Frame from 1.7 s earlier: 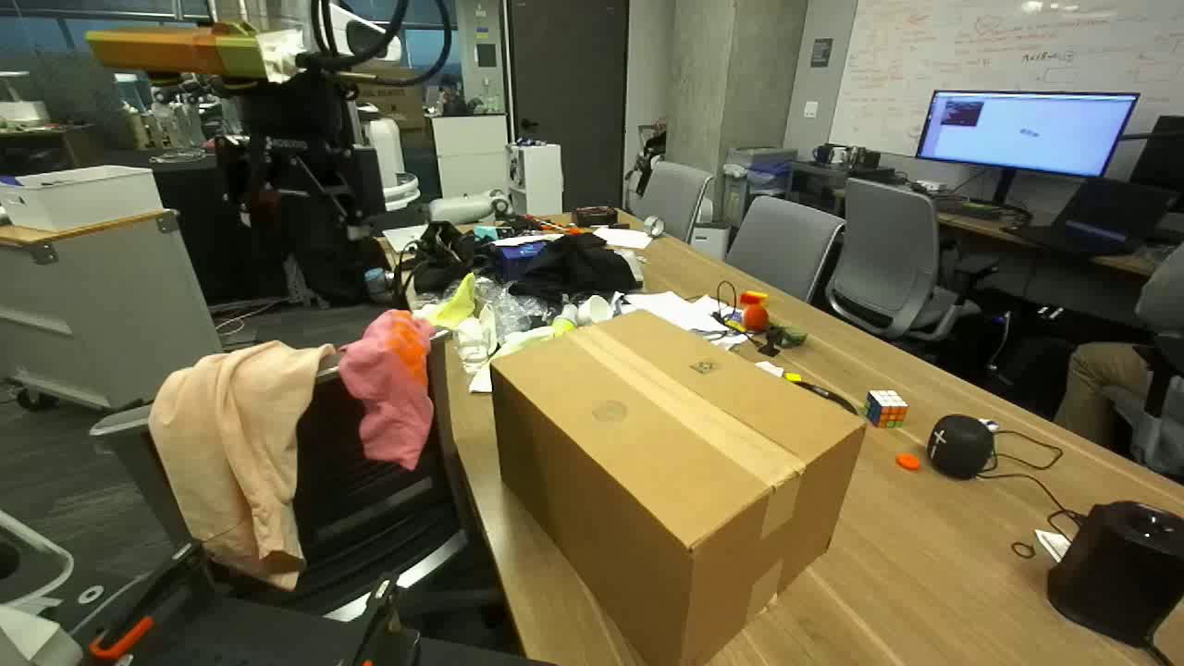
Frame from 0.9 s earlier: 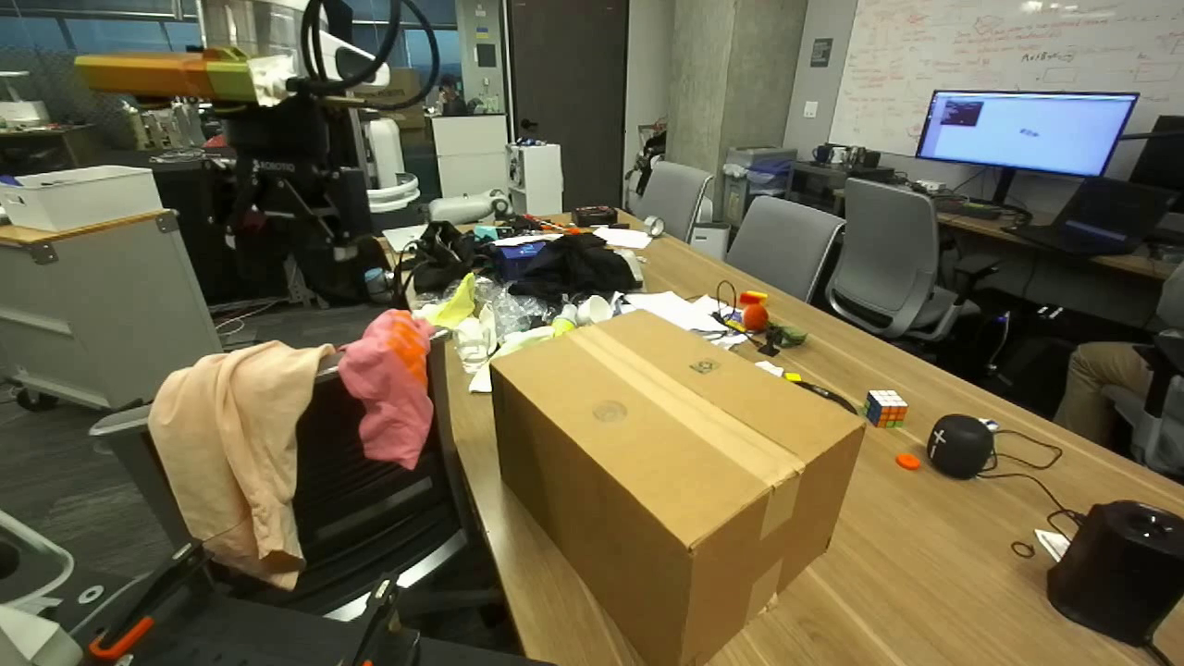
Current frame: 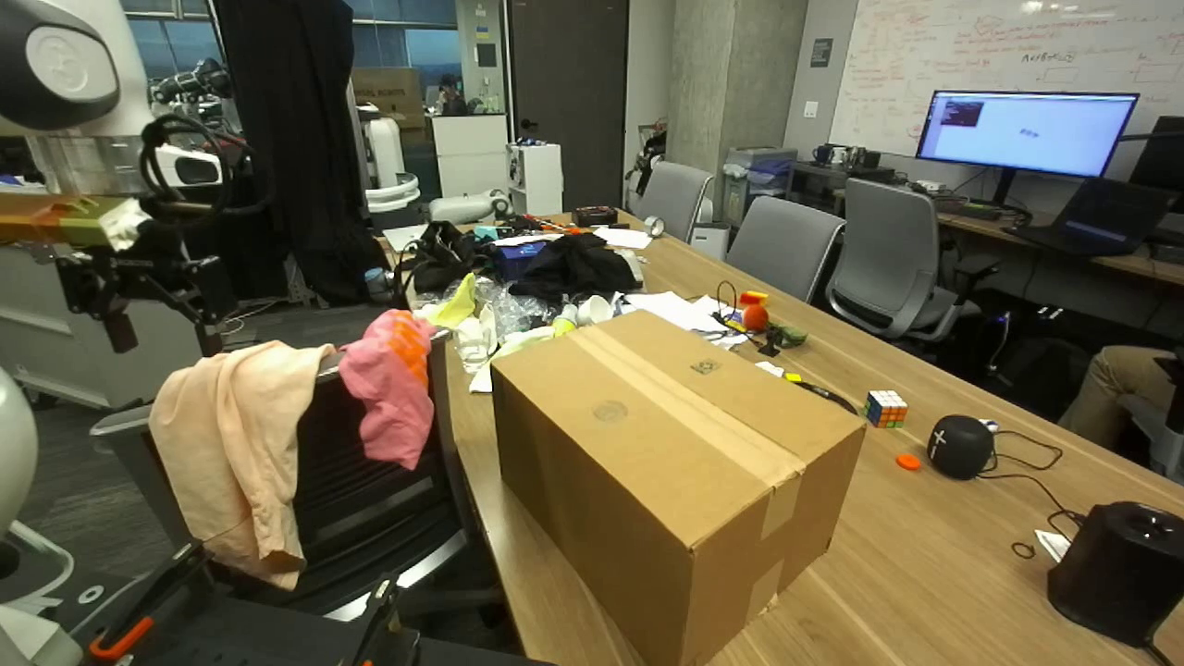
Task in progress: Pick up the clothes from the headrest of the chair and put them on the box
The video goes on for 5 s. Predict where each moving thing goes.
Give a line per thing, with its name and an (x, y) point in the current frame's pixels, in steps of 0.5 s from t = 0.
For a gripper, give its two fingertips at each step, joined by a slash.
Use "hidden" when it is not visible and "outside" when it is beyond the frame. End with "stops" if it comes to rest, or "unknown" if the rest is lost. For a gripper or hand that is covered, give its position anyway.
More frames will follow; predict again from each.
peach garment: (233, 450) (233, 450) (233, 450) (233, 450) (234, 450) (238, 451) (240, 453) (206, 441) (233, 322) (321, 275) (416, 236)
gripper: (214, 352)/(133, 349) (213, 359)/(144, 352) (204, 389)/(136, 389) (211, 386)/(145, 388) (238, 375)/(176, 380) (247, 389)/(205, 395) (236, 386)/(227, 387) (212, 371)/(203, 372) (219, 232)/(210, 234) (284, 136)/(276, 138) (416, 139)/(410, 141)

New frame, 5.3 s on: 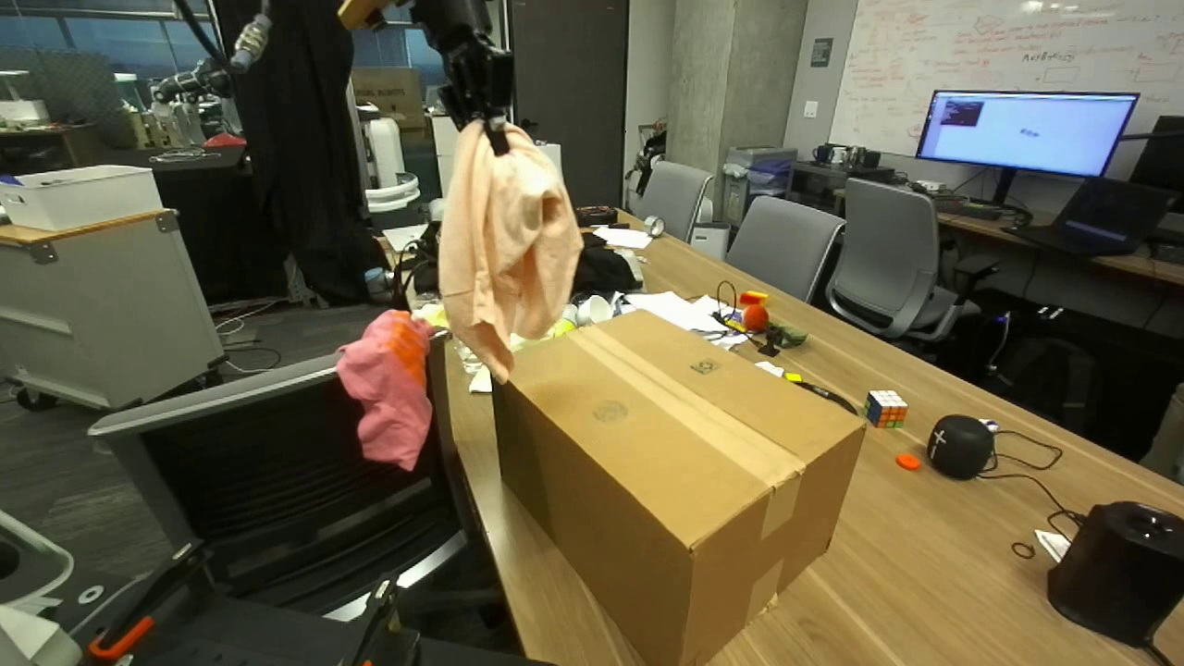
peach garment: (507, 240) (618, 244) (653, 237) (667, 260) (674, 348) (677, 390) stops
gripper: (505, 152)/(499, 155) (628, 146)/(623, 149) (656, 139)/(652, 142) (673, 126)/(668, 128) (680, 119)/(657, 130) (561, 198)/(528, 216) (397, 263)/(358, 285) (320, 296)/(267, 315) (350, 310)/(302, 317) (388, 320)/(345, 323) (388, 337)/(349, 339)

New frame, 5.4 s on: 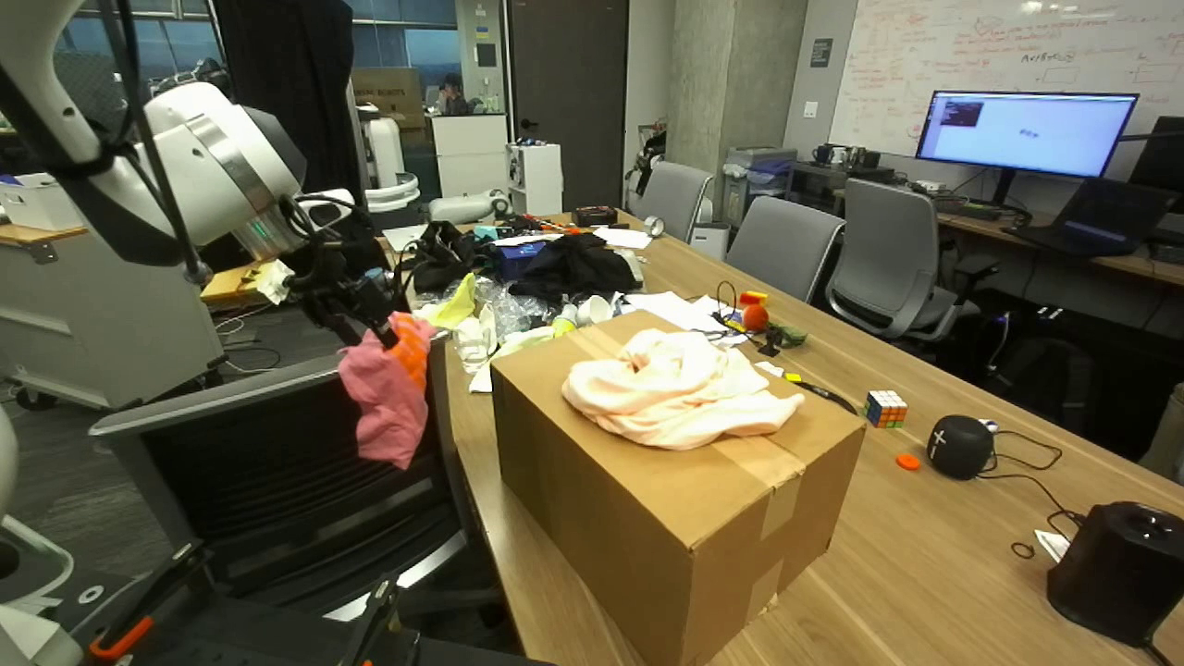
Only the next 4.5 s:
pink and orange garment: (390, 387) (392, 388) (385, 377) (392, 299) (446, 228) (557, 210) (634, 211) (620, 373) (620, 383) (620, 383)
gripper: (391, 342)/(356, 344) (383, 343)/(369, 344) (374, 331)/(371, 331) (375, 233)/(372, 233) (439, 169)/(437, 170) (559, 153)/(556, 154) (633, 119)/(632, 120) (639, 127)/(626, 134) (591, 179)/(562, 191) (518, 209)/(474, 219)

